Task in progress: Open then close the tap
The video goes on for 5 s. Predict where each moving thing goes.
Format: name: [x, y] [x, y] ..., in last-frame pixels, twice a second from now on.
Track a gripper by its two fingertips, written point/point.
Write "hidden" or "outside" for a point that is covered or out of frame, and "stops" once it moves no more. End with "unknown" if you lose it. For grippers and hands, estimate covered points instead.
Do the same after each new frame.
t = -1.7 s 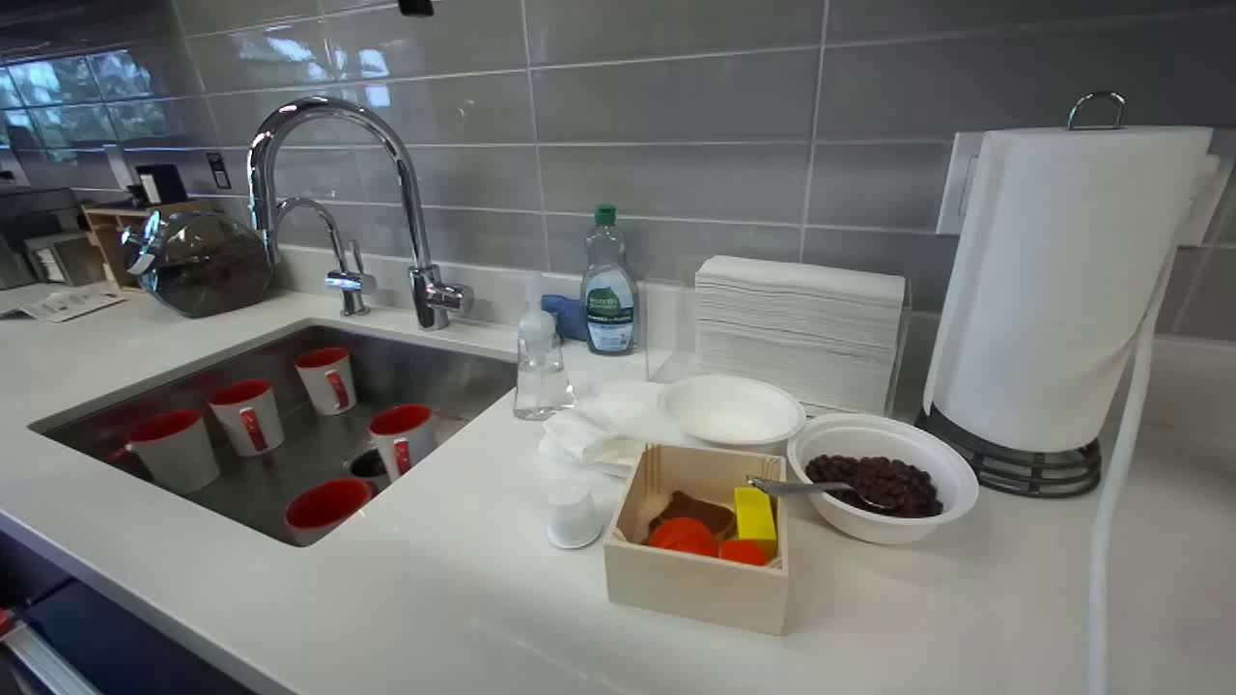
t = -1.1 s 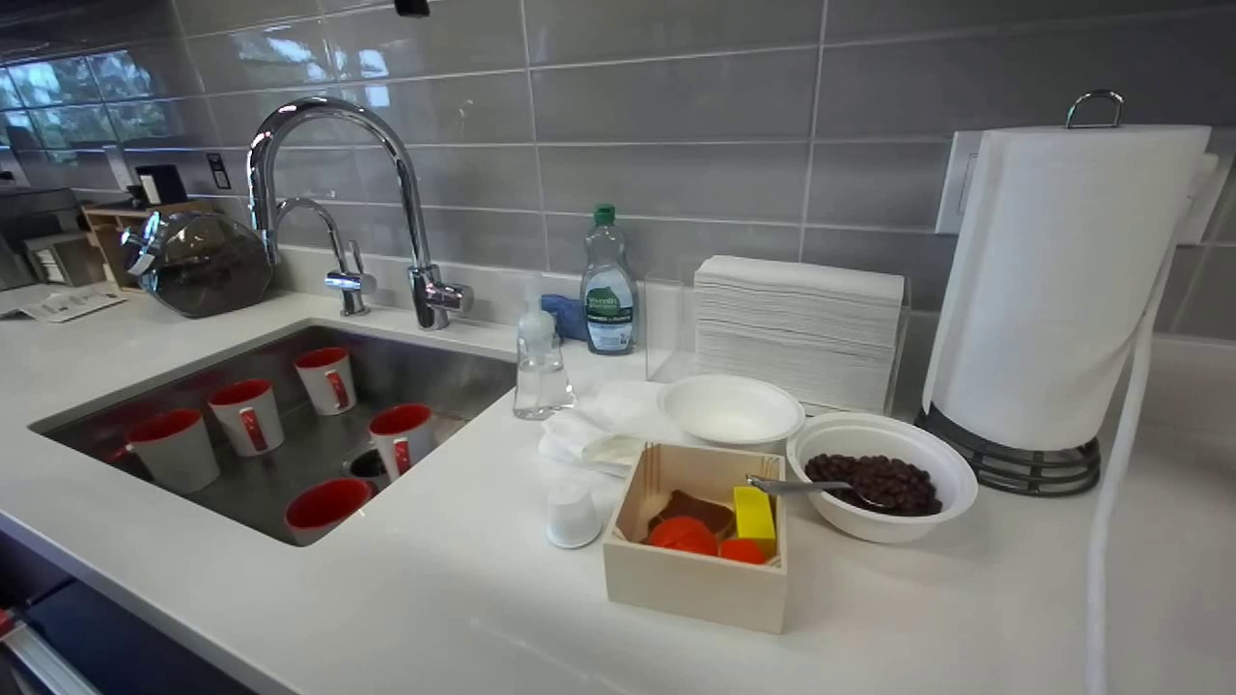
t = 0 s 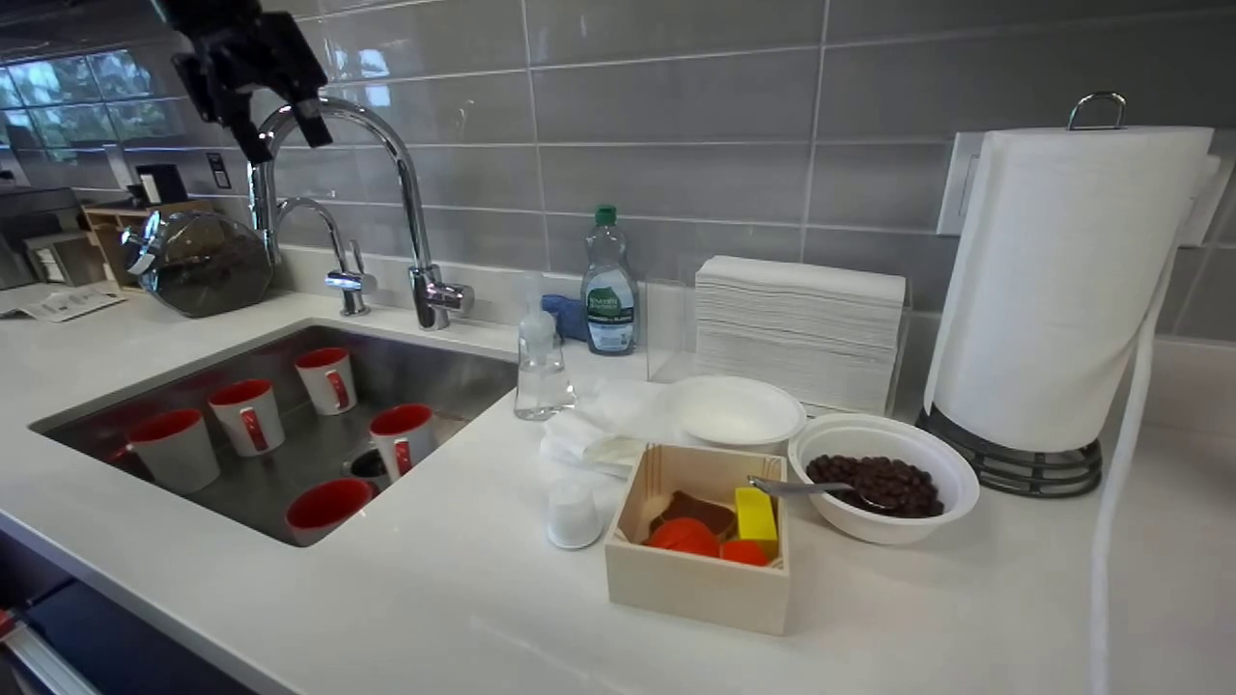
gripper: [325, 145]/[268, 161] [362, 236]/[321, 235] [400, 288]/[357, 282] [425, 291]/[383, 284] [451, 295]/[411, 290] [462, 299]/[425, 296] [474, 300]/[439, 296] [494, 299]/[462, 294] [499, 293]/[468, 288] [506, 296]/[475, 294] [504, 299]/[474, 298]

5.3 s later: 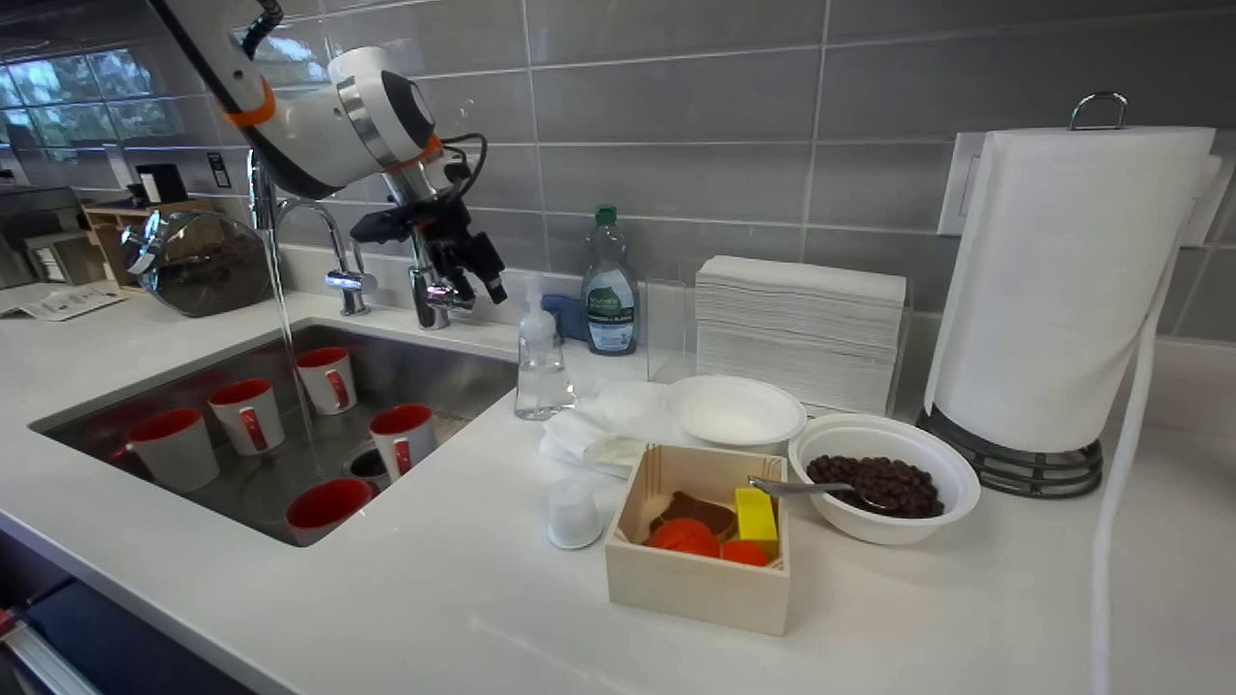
gripper: [501, 300]/[471, 299] [493, 303]/[463, 300] [492, 303]/[460, 300] [476, 301]/[440, 292] [462, 293]/[423, 282] [465, 292]/[424, 281] [455, 305]/[410, 292] [469, 305]/[421, 292] [467, 314]/[418, 299] [462, 313]/[411, 297] [441, 309]/[386, 292]

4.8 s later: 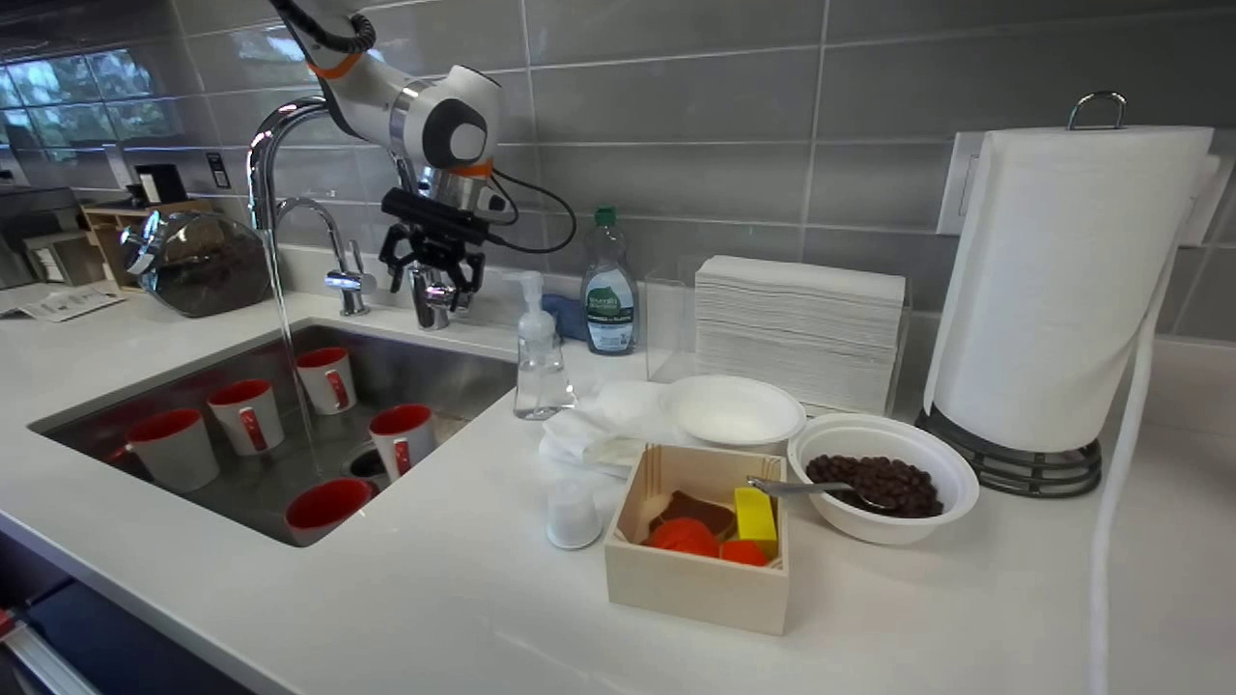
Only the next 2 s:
gripper: [452, 311]/[398, 294] [425, 312]/[368, 294] [423, 312]/[366, 294] [439, 277]/[383, 262] [461, 252]/[404, 241]

